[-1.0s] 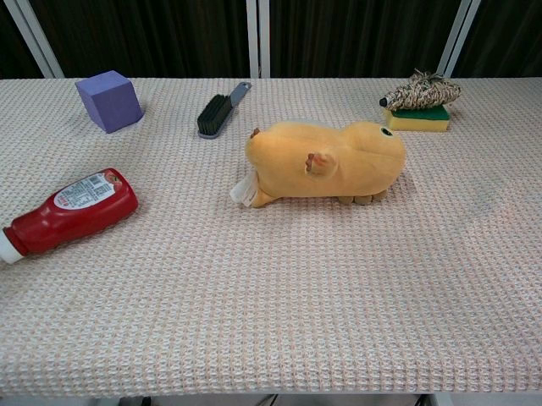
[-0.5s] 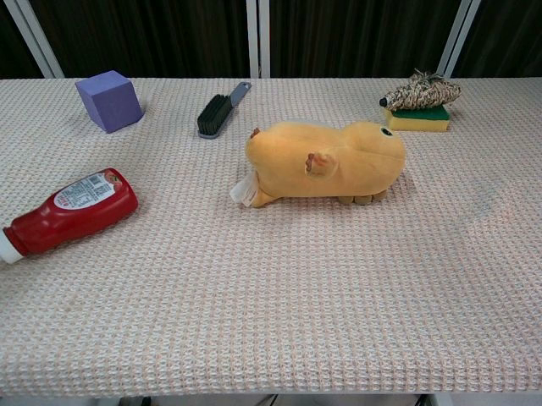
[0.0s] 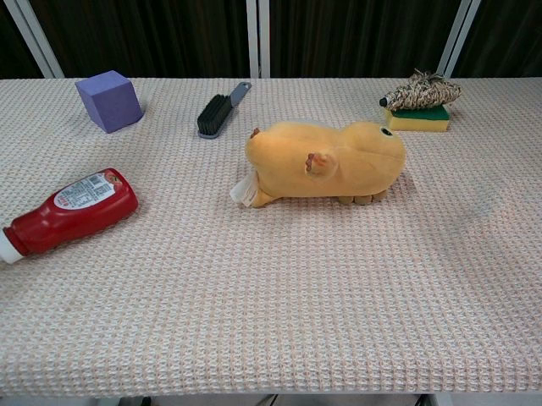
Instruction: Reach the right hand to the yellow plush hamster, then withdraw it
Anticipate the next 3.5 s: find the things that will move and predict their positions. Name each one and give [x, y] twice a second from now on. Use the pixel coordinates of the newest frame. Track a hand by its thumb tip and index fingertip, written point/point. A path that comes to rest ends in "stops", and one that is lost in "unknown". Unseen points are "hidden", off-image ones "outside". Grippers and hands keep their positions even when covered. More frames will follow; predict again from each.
right robot hand: outside [461, 163]/[419, 92] [399, 182]/[362, 105] [376, 177]/[349, 105] [376, 184]/[349, 115] [375, 178]/[354, 123] [409, 174]/[384, 103] [461, 164]/[421, 65]

